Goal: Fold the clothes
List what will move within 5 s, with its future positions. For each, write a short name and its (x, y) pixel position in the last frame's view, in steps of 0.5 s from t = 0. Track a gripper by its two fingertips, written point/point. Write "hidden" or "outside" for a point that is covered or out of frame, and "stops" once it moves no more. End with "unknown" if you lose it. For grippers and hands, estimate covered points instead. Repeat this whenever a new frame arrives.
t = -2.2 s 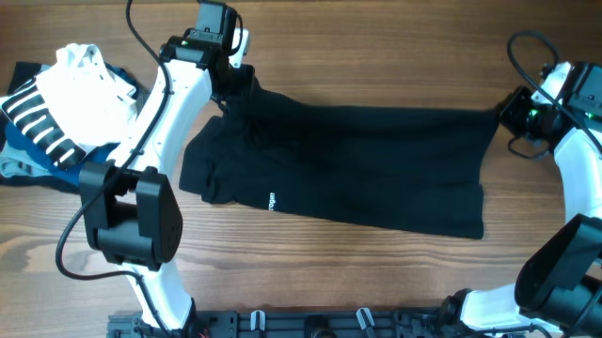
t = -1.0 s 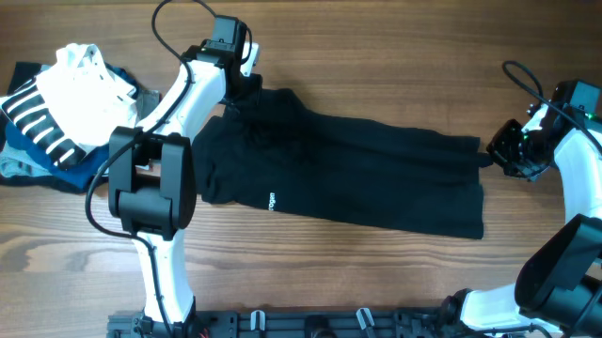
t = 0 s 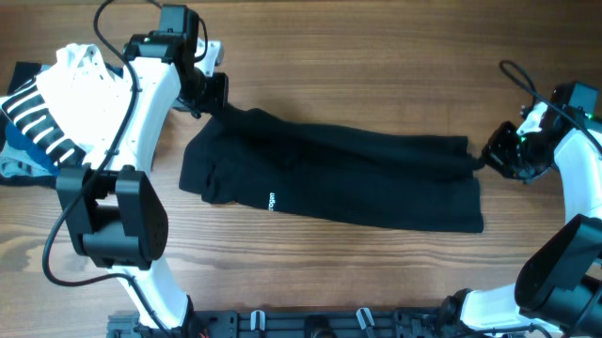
robot's left gripper: (219, 104)/(219, 104) (217, 134)/(217, 134) (218, 149)/(218, 149) (219, 143)/(219, 143) (219, 142)/(219, 142) (219, 141)/(219, 141) (219, 141)/(219, 141) (219, 140)/(219, 140) (219, 140)/(219, 140) (219, 137)/(219, 137) (221, 128)/(222, 128)
robot's right gripper: (483, 156)/(483, 156) (493, 196)/(493, 196) (462, 175)/(482, 191) (453, 181)/(462, 189) (454, 167)/(463, 175) (445, 171)/(450, 174) (453, 168)/(461, 174) (447, 171)/(457, 176) (449, 181)/(449, 181) (487, 132)/(488, 132) (455, 174)/(463, 180)

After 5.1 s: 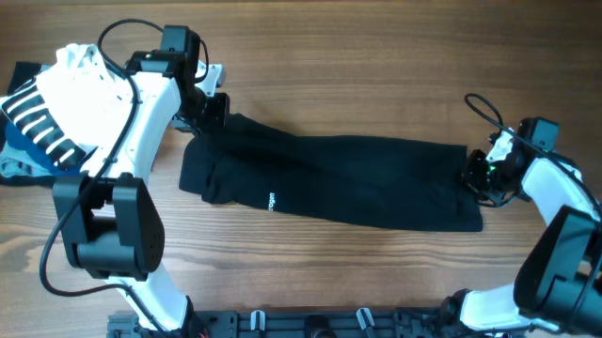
robot's left gripper: (222, 128)/(222, 128) (222, 128)/(222, 128) (223, 128)/(223, 128) (225, 130)/(226, 130) (227, 122)/(228, 122) (228, 122)/(228, 122) (228, 122)/(228, 122) (228, 124)/(228, 124) (227, 145)/(227, 145) (223, 161)/(224, 161) (202, 161)/(241, 161)
robot's right gripper: (452, 175)/(460, 181) (447, 171)/(448, 171) (482, 134)/(482, 134) (486, 132)/(486, 132) (455, 125)/(468, 135) (450, 140)/(458, 147) (447, 141)/(448, 141) (486, 116)/(486, 116) (479, 178)/(479, 179) (478, 203)/(479, 204) (467, 187)/(492, 210)

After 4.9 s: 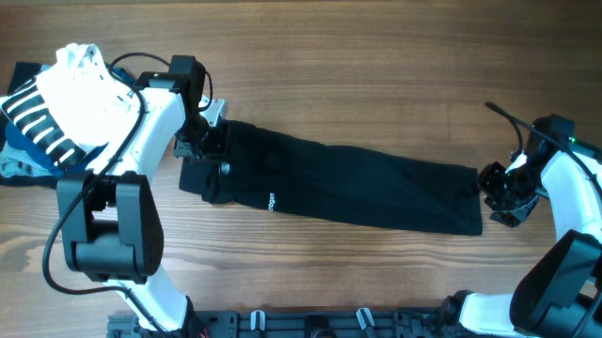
black shirt: (330, 181) (330, 181) (329, 180) (334, 179) (369, 174) (367, 173) (356, 173) (347, 173) stops
robot's left gripper: (213, 162)/(231, 162) (202, 164)/(244, 163) (204, 156)/(246, 155) (205, 155)/(246, 154) (207, 140)/(249, 139) (208, 138)/(250, 137) (208, 137)/(250, 136) (212, 137)/(252, 136) (214, 138)/(251, 136) (230, 149)/(268, 149) (249, 159)/(287, 163)
robot's right gripper: (468, 196)/(490, 215) (473, 181)/(497, 209) (444, 187)/(459, 204) (457, 186)/(457, 187) (516, 157)/(516, 158) (432, 150)/(433, 150) (376, 166)/(392, 168) (403, 152)/(404, 152) (366, 187)/(366, 187) (387, 150)/(387, 150) (379, 167)/(379, 167)

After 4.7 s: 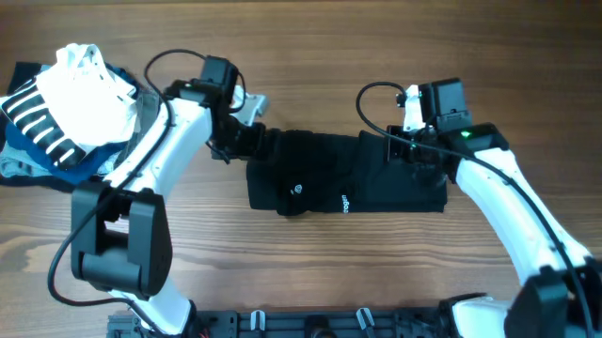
black shirt: (346, 173) (345, 177) (344, 180) (343, 184) (333, 181) (324, 178) (324, 176) (325, 174) stops
robot's left gripper: (246, 155)/(283, 159) (249, 164)/(287, 165) (273, 172)/(303, 169) (281, 188)/(281, 188) (256, 138)/(257, 138) (321, 158)/(322, 158) (335, 171)/(355, 176) (284, 149)/(307, 148) (288, 154)/(288, 154) (321, 164)/(321, 164) (328, 194)/(331, 195)
robot's right gripper: (386, 147)/(386, 147) (377, 165)/(377, 165) (376, 164)/(376, 164) (377, 168)/(377, 168) (396, 156)/(396, 157) (405, 160)/(405, 160) (409, 164)/(409, 164) (378, 152)/(382, 152) (332, 148)/(335, 147) (393, 158)/(395, 159) (385, 151)/(387, 151)

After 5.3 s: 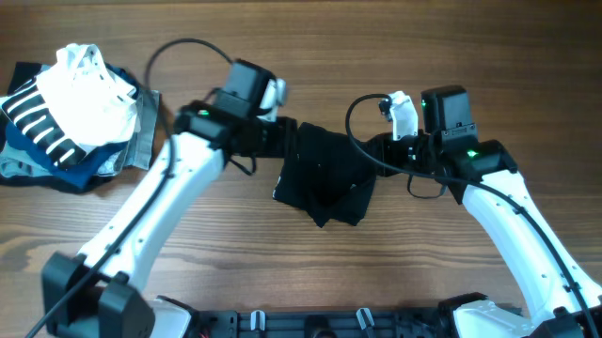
black shirt: (327, 173) (327, 174) (328, 176) (328, 176) (330, 176) (332, 176) (292, 131) (158, 72) (75, 47) (65, 52) (56, 56)
robot's left gripper: (276, 143)/(301, 144) (259, 135)/(259, 135) (252, 136)/(261, 135) (250, 141)/(274, 141) (283, 160)/(313, 159) (314, 172)/(324, 171) (309, 172)/(311, 171) (152, 39)/(154, 38) (5, 100)/(20, 76) (7, 130)/(28, 94) (36, 77)/(37, 75)
robot's right gripper: (360, 151)/(363, 150) (325, 189)/(325, 189) (386, 181)/(389, 181) (349, 163)/(351, 163) (359, 176)/(360, 176) (359, 175)/(359, 176) (370, 183)/(370, 183) (379, 159)/(379, 159) stops

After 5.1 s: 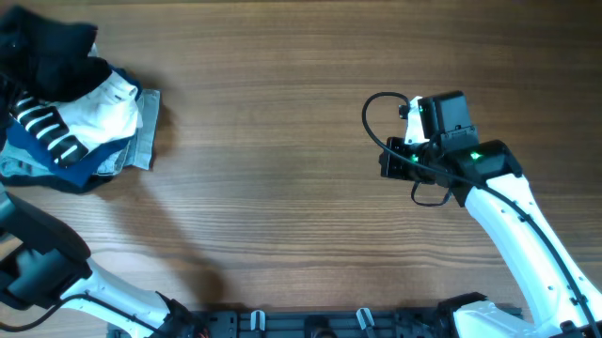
black shirt: (55, 56) (56, 76) (55, 86) (55, 86) (56, 86) (56, 86) hidden hidden hidden hidden hidden
robot's left gripper: (34, 64)/(34, 62) (43, 142)/(64, 102) (11, 157)/(36, 112) (34, 69)/(35, 68) (46, 97)/(76, 72) (90, 81)/(152, 74) (120, 81)/(183, 82) stops
robot's right gripper: (382, 160)/(382, 160) (383, 160)/(383, 160) (383, 160)/(383, 160) (382, 157)/(383, 157) (382, 142)/(383, 142) (411, 120)/(452, 109) (406, 135)/(453, 133) (418, 119)/(473, 114) (442, 160)/(501, 154) (425, 173)/(477, 164) (418, 178)/(468, 170)

